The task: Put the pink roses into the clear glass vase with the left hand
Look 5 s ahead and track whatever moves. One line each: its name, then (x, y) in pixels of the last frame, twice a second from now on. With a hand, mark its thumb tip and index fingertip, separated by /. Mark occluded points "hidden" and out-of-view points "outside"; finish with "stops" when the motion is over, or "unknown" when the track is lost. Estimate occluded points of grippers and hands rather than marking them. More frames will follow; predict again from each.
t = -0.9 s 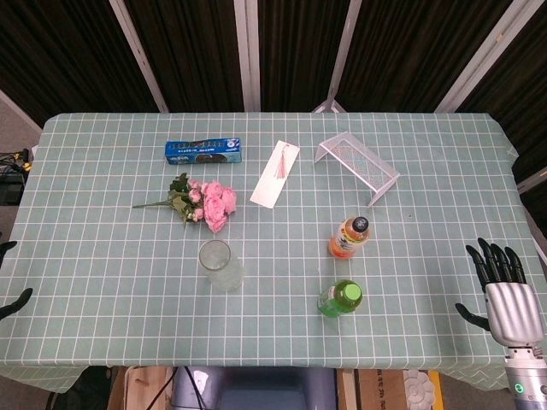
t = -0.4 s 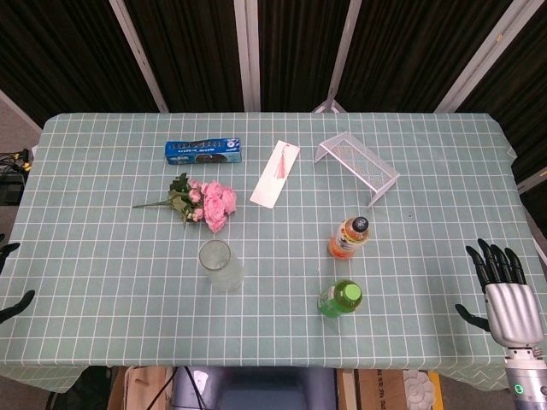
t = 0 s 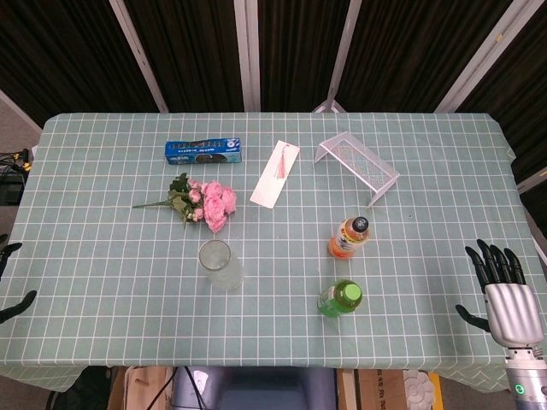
pink rose bouquet: (198, 202) (198, 202) (198, 202) (198, 202) (198, 202) (198, 203) (196, 205) (198, 191) (198, 167) (209, 170) (229, 192)
left robot hand: (35, 291)/(21, 244) (59, 270)/(46, 217) (96, 243)/(91, 190) (140, 228)/(142, 178) (174, 224)/(176, 176) (196, 224)/(200, 179) (199, 216)/(203, 184) (198, 206)/(203, 169) (188, 194)/(192, 146) (198, 200)/(202, 151) (216, 223)/(221, 173)

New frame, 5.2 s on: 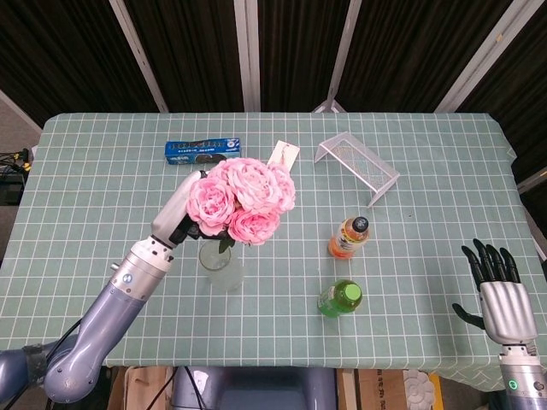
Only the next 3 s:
pink rose bouquet: (238, 204) (236, 220) (230, 234) (225, 247) (221, 248) stops
left robot hand: (223, 235)/(229, 184) (221, 249)/(230, 199) (215, 261)/(231, 206) (209, 273)/(234, 209) (193, 272)/(223, 206) (146, 257)/(165, 203) (81, 267)/(80, 215)

